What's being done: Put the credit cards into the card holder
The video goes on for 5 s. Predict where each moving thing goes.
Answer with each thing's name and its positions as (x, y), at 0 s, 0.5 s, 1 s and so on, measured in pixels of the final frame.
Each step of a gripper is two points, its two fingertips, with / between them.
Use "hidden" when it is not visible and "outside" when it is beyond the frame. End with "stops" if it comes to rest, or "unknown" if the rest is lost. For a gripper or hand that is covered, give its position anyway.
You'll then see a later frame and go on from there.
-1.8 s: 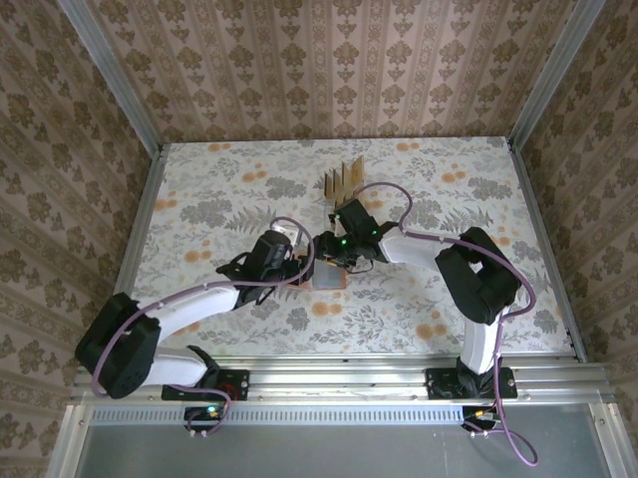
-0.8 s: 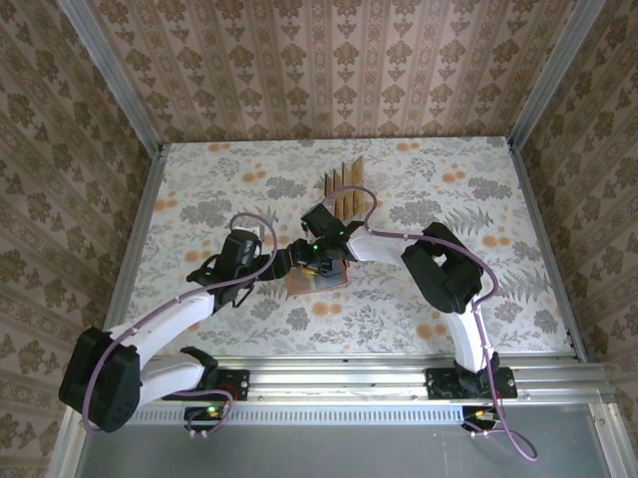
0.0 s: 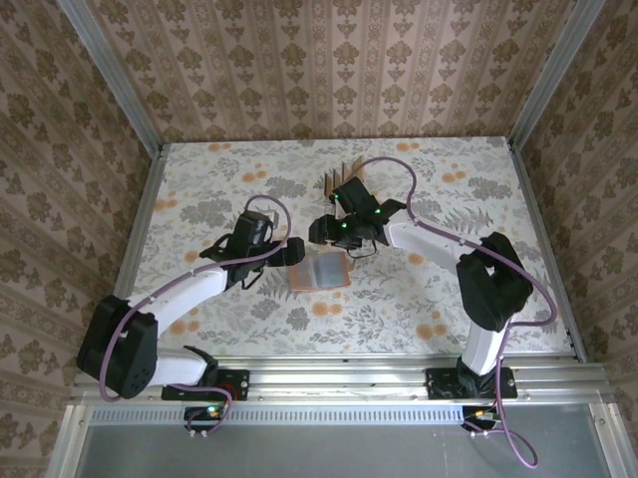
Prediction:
robot's left gripper: (268, 249)/(299, 247) (270, 258)/(301, 257) (266, 267)/(297, 269) (259, 274)/(289, 276) (260, 271)/(290, 274) stops
robot's right gripper: (312, 238)/(330, 241) (330, 202)/(342, 202) (328, 257)/(335, 257) (337, 275)/(342, 275) (332, 254)/(338, 254) (333, 198)/(344, 199) (342, 203)/(352, 202) (344, 204)/(354, 203) (343, 207)/(353, 206) (344, 207)/(351, 206) (345, 202)/(353, 201)

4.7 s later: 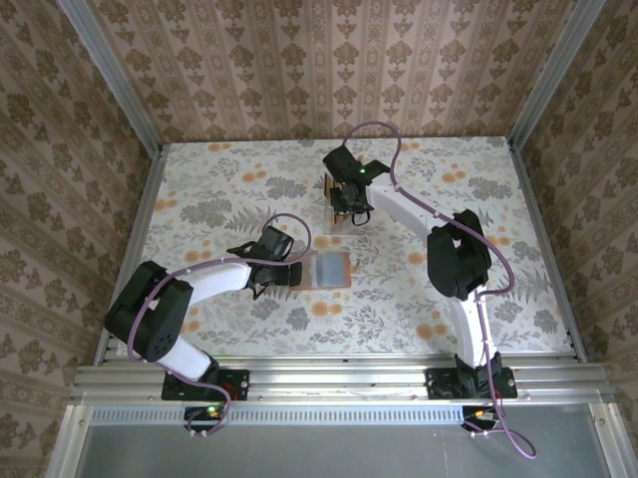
gold credit card: (348, 204) (348, 204) (348, 204) (348, 204) (348, 204) (348, 204) (348, 202) (347, 193) (332, 251) (315, 264) (326, 272)
robot's right gripper: (344, 207)/(352, 206) (346, 201)/(354, 200) (346, 203)/(355, 202) (347, 203)/(353, 202) (342, 202)/(348, 201) (345, 204)/(350, 203) (347, 202)/(348, 202) (346, 188)/(347, 188) (338, 252)/(339, 252) (321, 263)/(322, 263) (333, 272)/(334, 272)

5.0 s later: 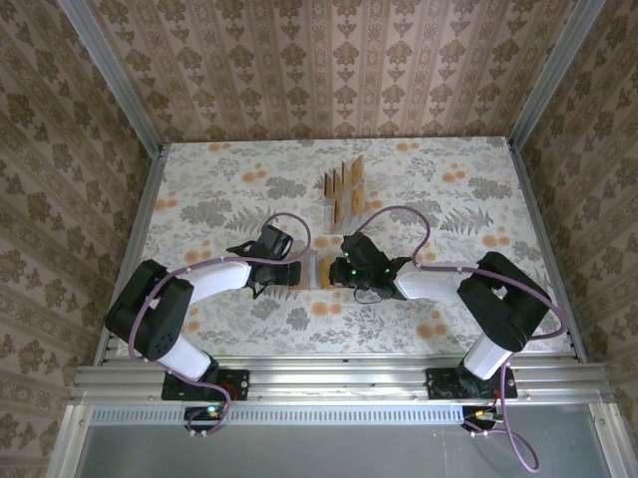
robot's left gripper: (263, 270)/(292, 273) (263, 270)/(291, 273) (268, 260)/(298, 265) (274, 263)/(303, 269) (269, 270)/(298, 275) stops

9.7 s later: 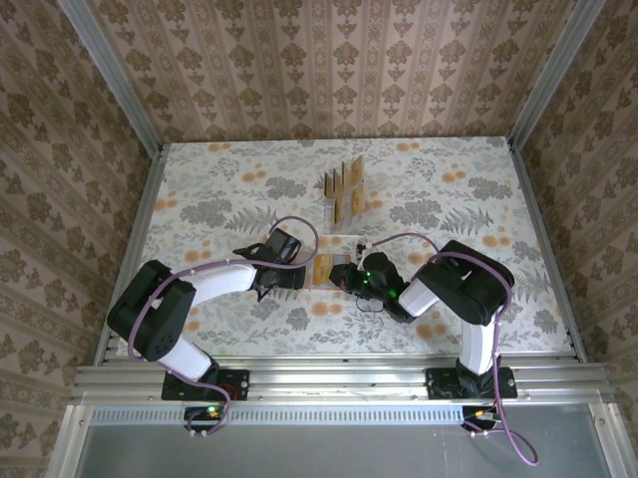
robot's right gripper: (328, 272)/(329, 273) (327, 272)/(328, 272) (326, 272)/(326, 272) (327, 273)/(327, 273) (326, 272)/(326, 273) (328, 271)/(329, 271) (327, 271)/(327, 271) (326, 271)/(327, 272) (326, 271)/(326, 272) (314, 265)/(329, 271) (318, 269)/(340, 274)

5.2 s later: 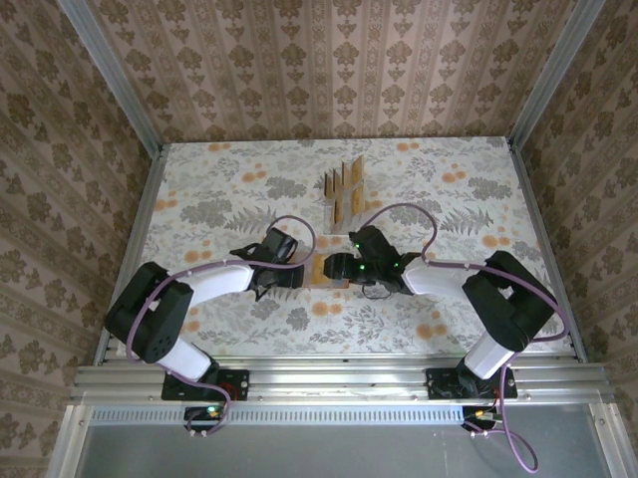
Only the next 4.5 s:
robot's left gripper: (267, 270)/(295, 274) (265, 270)/(293, 273) (265, 270)/(293, 273) (265, 270)/(293, 273) (265, 270)/(293, 273) (265, 270)/(293, 273) (253, 264)/(282, 265) (247, 270)/(275, 271) (249, 272)/(278, 273) (252, 271)/(281, 273)
robot's right gripper: (327, 268)/(346, 272) (331, 263)/(343, 264) (331, 270)/(340, 271) (327, 269)/(333, 269) (323, 268)/(328, 269) (312, 267)/(329, 268) (325, 262)/(330, 262) (327, 269)/(332, 269) (323, 273)/(327, 273) (316, 273)/(321, 272)

